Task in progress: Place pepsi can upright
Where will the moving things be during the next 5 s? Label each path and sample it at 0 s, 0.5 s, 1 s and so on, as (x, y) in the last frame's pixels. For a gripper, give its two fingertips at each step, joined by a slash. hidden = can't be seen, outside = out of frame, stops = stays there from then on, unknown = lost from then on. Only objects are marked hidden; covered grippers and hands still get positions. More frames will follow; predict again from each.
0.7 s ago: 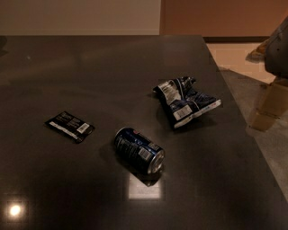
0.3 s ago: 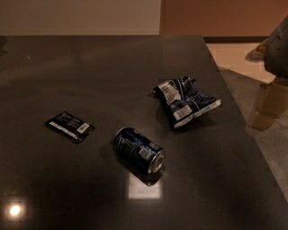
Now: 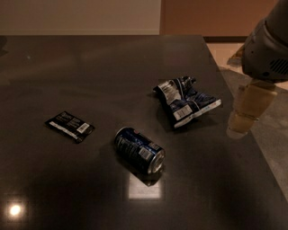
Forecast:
blue pepsi can: (140, 150) (140, 150) (140, 150) (140, 150) (140, 150) (140, 150) (140, 150) (135, 144) (130, 138) (126, 132) (125, 126)
robot gripper: (234, 136)/(228, 63) (196, 143)/(199, 72) (165, 149)/(176, 82) (136, 155)/(156, 93) (125, 158)/(147, 107) (124, 159)/(143, 122) (122, 161)/(140, 137) (117, 155)/(134, 130) (112, 148)/(129, 124) (109, 142)/(124, 118) (108, 134)/(120, 112)

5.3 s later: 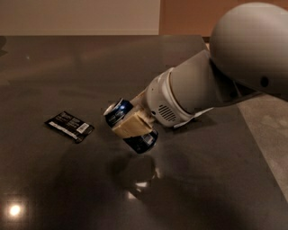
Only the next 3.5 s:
blue pepsi can: (131, 126) (137, 130) (135, 133) (133, 136) (132, 138) (131, 140) (133, 141) (134, 141)
robot gripper: (114, 131)/(125, 109) (122, 135)/(130, 112) (122, 138)/(129, 114) (122, 143)/(129, 116) (123, 147)/(128, 119) (124, 151)/(129, 121) (125, 152)/(130, 121) (126, 153)/(131, 122)

